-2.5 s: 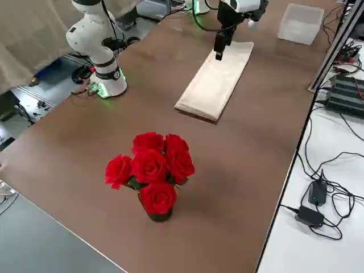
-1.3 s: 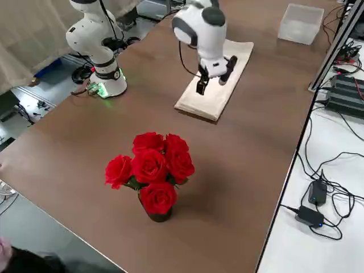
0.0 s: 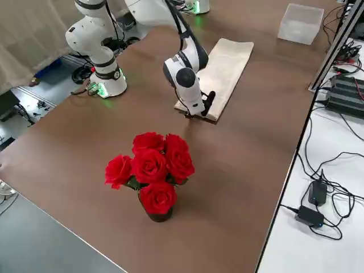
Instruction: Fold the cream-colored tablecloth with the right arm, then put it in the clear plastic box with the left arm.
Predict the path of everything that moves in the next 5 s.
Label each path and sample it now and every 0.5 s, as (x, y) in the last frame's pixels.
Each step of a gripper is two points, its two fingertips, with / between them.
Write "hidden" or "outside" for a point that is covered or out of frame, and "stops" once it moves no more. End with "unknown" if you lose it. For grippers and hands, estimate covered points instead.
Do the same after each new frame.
cream-colored tablecloth: (216, 79) (216, 79) (217, 77) (219, 73) (220, 67) (220, 57) (221, 52) (225, 49) (227, 49) (228, 50) (229, 51)
robot's right gripper: (192, 116)/(197, 103) (194, 114)/(197, 107) (196, 111)/(196, 110) (203, 100)/(203, 100) (205, 79)/(205, 79) (212, 45)/(212, 45) (219, 23)/(219, 23) (229, 18)/(230, 18) (232, 20)/(232, 20) (234, 22)/(234, 21) (233, 26)/(233, 26)

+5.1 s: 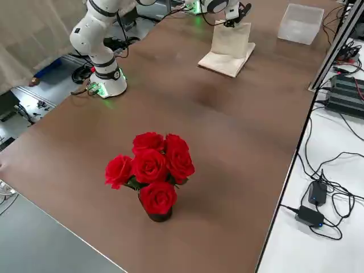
robot's left gripper: outside outside outside outside (261, 10)/(264, 9) (250, 31)/(252, 30) (243, 41)/(245, 40) (241, 43)/(243, 42) (240, 44)/(242, 43) (242, 45)/(242, 45) (246, 39)/(246, 39)
robot's right gripper: (233, 27)/(233, 26) (231, 29)/(232, 28) (233, 30)/(240, 21) (237, 34)/(246, 22) (241, 54)/(249, 42) (216, 61)/(229, 49) (201, 65)/(215, 52) (196, 65)/(211, 53) (196, 60)/(215, 49) (197, 60)/(217, 50) (198, 60)/(219, 50)

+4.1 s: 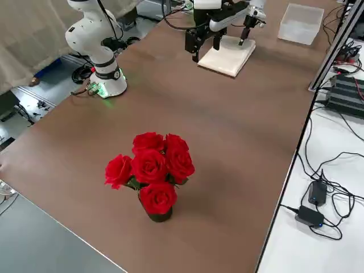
cream-colored tablecloth: (227, 55) (228, 55) (233, 48) (239, 42) (239, 40) (240, 39) (238, 40) (235, 43) (232, 46) (231, 48) (230, 49)
robot's left gripper: (240, 44)/(242, 44) (242, 45)/(243, 45) (248, 35)/(248, 35) (255, 19)/(255, 19) (257, 15)/(257, 15) (254, 22)/(254, 22) (243, 29)/(243, 29) (238, 36)/(238, 36) (228, 43)/(229, 42) (225, 47)/(225, 46) (225, 50)/(226, 49)
robot's right gripper: (196, 60)/(215, 49) (197, 60)/(218, 50) (198, 60)/(219, 50) (199, 60)/(219, 50) (198, 62)/(219, 51) (200, 61)/(221, 50) (207, 56)/(226, 46) (208, 57)/(227, 46) (209, 57)/(227, 46) (209, 59)/(228, 48) (211, 60)/(227, 49)

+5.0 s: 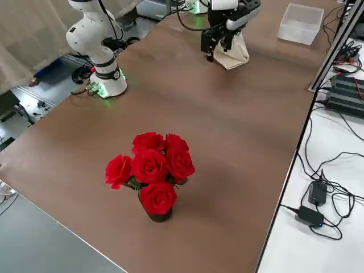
robot's left gripper: (225, 50)/(226, 49) (226, 50)/(232, 43) (225, 50)/(232, 42) (221, 56)/(228, 50) (217, 63)/(224, 59) (217, 64)/(224, 60) (219, 68)/(226, 63) (221, 70)/(227, 65) (219, 69)/(225, 63) (217, 65)/(224, 58) (215, 59)/(222, 51)

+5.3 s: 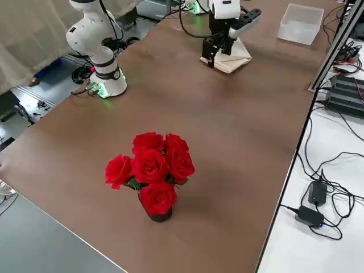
cream-colored tablecloth: (227, 55) (227, 55) (227, 55) (227, 55) (227, 55) (227, 55) (227, 55) (222, 56) (221, 56) (223, 55) (233, 41)
robot's left gripper: (223, 52)/(230, 44) (243, 36)/(250, 31) (254, 29)/(262, 31) (250, 42)/(258, 45) (247, 49)/(254, 53) (243, 51)/(250, 55) (239, 54)/(244, 58) (233, 57)/(239, 60) (233, 60)/(235, 61) (236, 55)/(237, 56) (247, 33)/(248, 33)

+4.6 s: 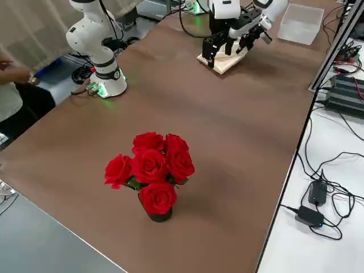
cream-colored tablecloth: (224, 55) (236, 38) (249, 23) (265, 18) (281, 13) (294, 10) (297, 14) (300, 18) (300, 21) stops
robot's left gripper: (237, 52)/(238, 53) (251, 28)/(252, 29) (269, 1)/(270, 2) outside outside (305, 1)/(307, 1) (310, 15)/(312, 15) (313, 17)/(315, 17) (314, 20)/(316, 20) (311, 22)/(315, 20) (303, 12)/(316, 7)
robot's right gripper: (211, 66)/(227, 55) (213, 66)/(229, 54) (214, 66)/(229, 54) (215, 64)/(230, 52) (215, 64)/(230, 52) (212, 65)/(227, 53) (216, 68)/(228, 55) (217, 67)/(229, 55) stops

